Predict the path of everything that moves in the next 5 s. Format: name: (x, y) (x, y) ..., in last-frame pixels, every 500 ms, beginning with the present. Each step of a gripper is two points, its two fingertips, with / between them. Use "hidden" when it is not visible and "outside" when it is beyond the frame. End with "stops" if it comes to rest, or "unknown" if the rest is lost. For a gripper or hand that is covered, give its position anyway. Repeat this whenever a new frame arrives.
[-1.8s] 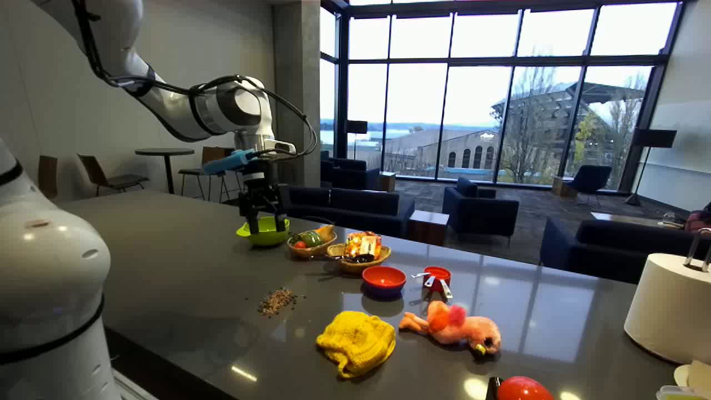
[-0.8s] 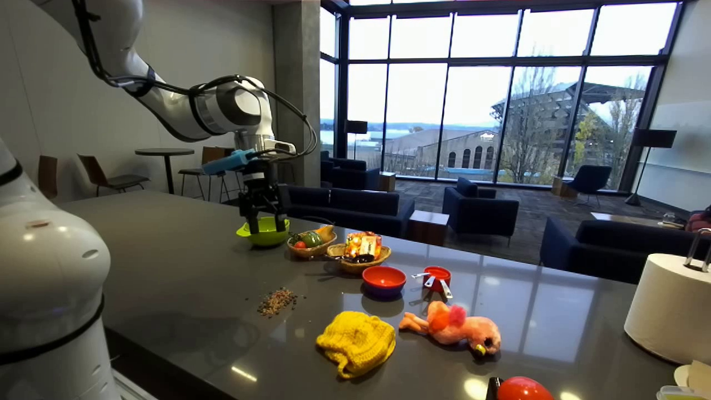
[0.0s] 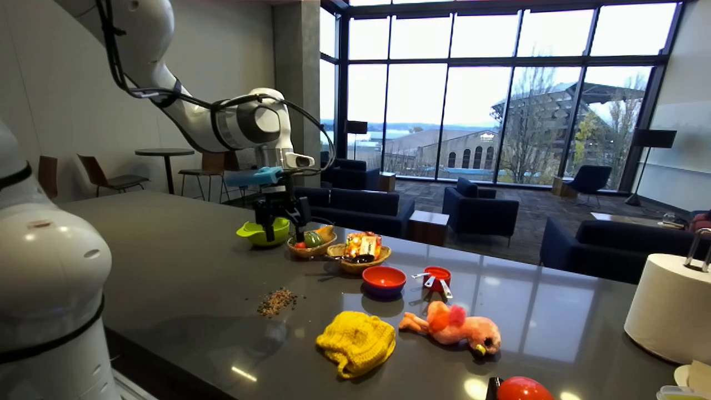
gripper: (301, 242)/(273, 242) (327, 260)/(297, 258) (348, 273)/(317, 270) (365, 291)/(334, 287) (381, 308)/(349, 303) (382, 331)/(351, 322) (379, 341)/(350, 329) (382, 348)/(357, 337) (374, 341)/(365, 338) (372, 340)/(367, 338) (369, 336)/(364, 334)

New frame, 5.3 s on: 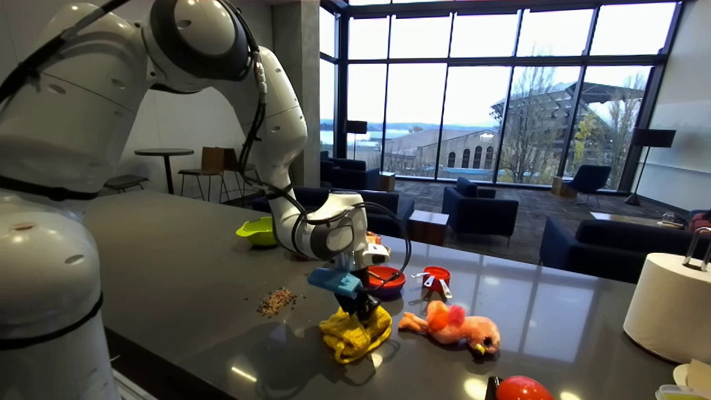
yellow knitted cloth: (357, 332) (348, 327) (333, 322) (318, 318) (301, 313) (278, 312) (252, 312) (231, 310) (219, 308) (208, 306) (206, 306)
brown crumbs: (278, 301) (278, 301) (277, 301) (277, 301) (274, 301) (269, 301) hidden (255, 297) (250, 296) (245, 296) (240, 296)
gripper: (363, 330)/(358, 329) (355, 327)/(350, 325) (337, 321)/(333, 320) (324, 318)/(320, 317) (307, 313)/(303, 312) (284, 313)/(280, 312) (254, 313)/(251, 312) (232, 311)/(229, 310) (216, 309)/(212, 308) (206, 306)/(203, 306) (208, 305)/(205, 305)

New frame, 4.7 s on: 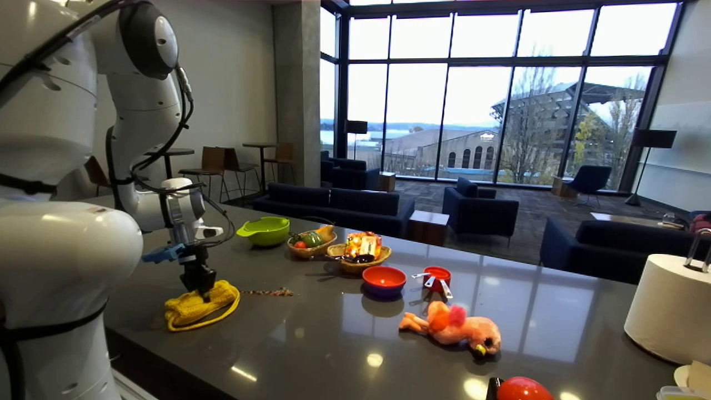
yellow knitted cloth: (202, 306) (209, 306) (216, 306) (223, 307) (242, 311) (261, 314) (285, 314) (308, 309) (314, 306) (302, 303) (277, 297)
brown crumbs: (242, 296) (237, 296) (232, 296) (228, 297) (225, 296) (222, 296) (220, 296) (220, 296) (220, 296) (218, 296) (212, 296)
gripper: (207, 305)/(204, 305) (210, 305)/(207, 305) (223, 303)/(220, 303) (230, 306)/(227, 306) (240, 311)/(236, 311) (261, 314)/(257, 315) (293, 314)/(290, 315) (317, 307)/(315, 308) (322, 306)/(319, 307) (315, 305)/(312, 306) (282, 299)/(279, 299)

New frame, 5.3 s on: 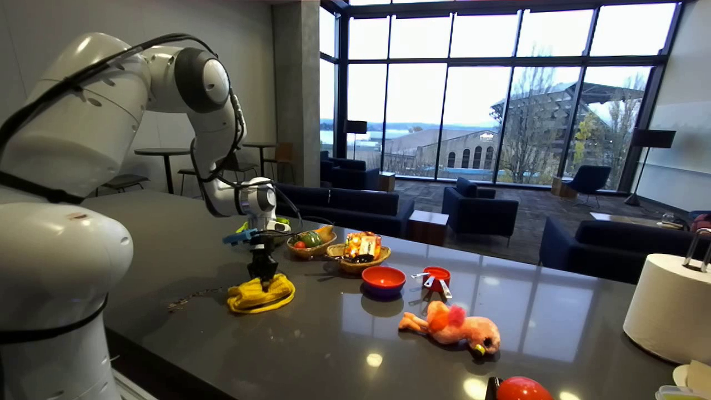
yellow knitted cloth: (261, 293) (234, 289) (208, 284) (194, 283) (193, 282) (209, 276) (224, 275) (232, 272) (247, 271) (271, 271) (292, 275)
brown crumbs: (209, 296) (204, 293) (200, 291) (189, 289) stops
gripper: (265, 295)/(262, 295) (239, 290)/(236, 290) (211, 286)/(208, 285) (196, 284)/(192, 283) (200, 282)/(196, 282) (215, 276)/(211, 276) (236, 272)/(232, 272) (234, 271)/(230, 271) (250, 257)/(246, 257) (278, 252)/(274, 252) (297, 269)/(294, 269)

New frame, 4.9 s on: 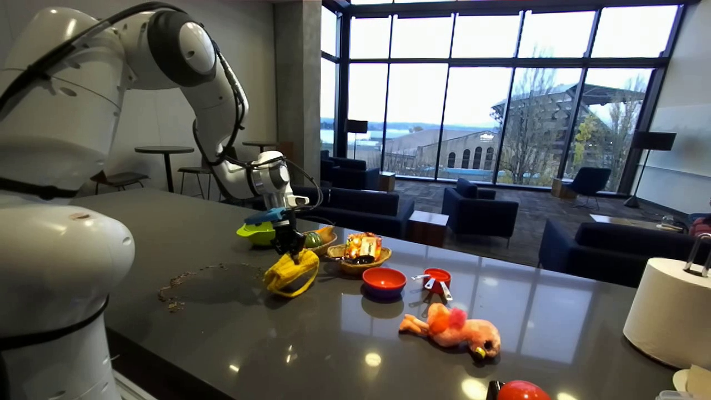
yellow knitted cloth: (291, 272) (291, 286) (271, 285) (246, 279) (241, 273) (236, 266) (245, 260) (268, 253) (277, 266) (264, 272) (240, 270)
gripper: (296, 266)/(292, 267) (296, 290)/(292, 290) (275, 288)/(271, 288) (240, 280)/(237, 280) (218, 274)/(214, 274) (227, 265)/(223, 265) (248, 254)/(244, 254) (272, 246)/(268, 247) (284, 264)/(281, 264) (271, 274)/(268, 274) (242, 269)/(239, 269)

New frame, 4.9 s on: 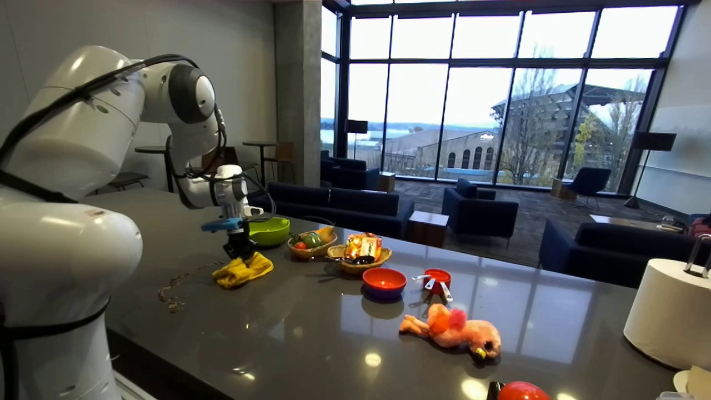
yellow knitted cloth: (243, 270) (220, 267) (232, 262) (247, 263) (262, 264) (269, 264) (250, 262) (231, 260) (234, 257) (258, 253) (269, 256)
gripper: (246, 269)/(242, 269) (222, 267)/(219, 267) (237, 258)/(234, 259) (268, 246)/(265, 246) (281, 249)/(278, 249) (274, 266)/(271, 266) (252, 264)/(250, 264) (227, 260)/(224, 260) (236, 255)/(234, 256) (261, 245)/(258, 246) (274, 254)/(272, 255)

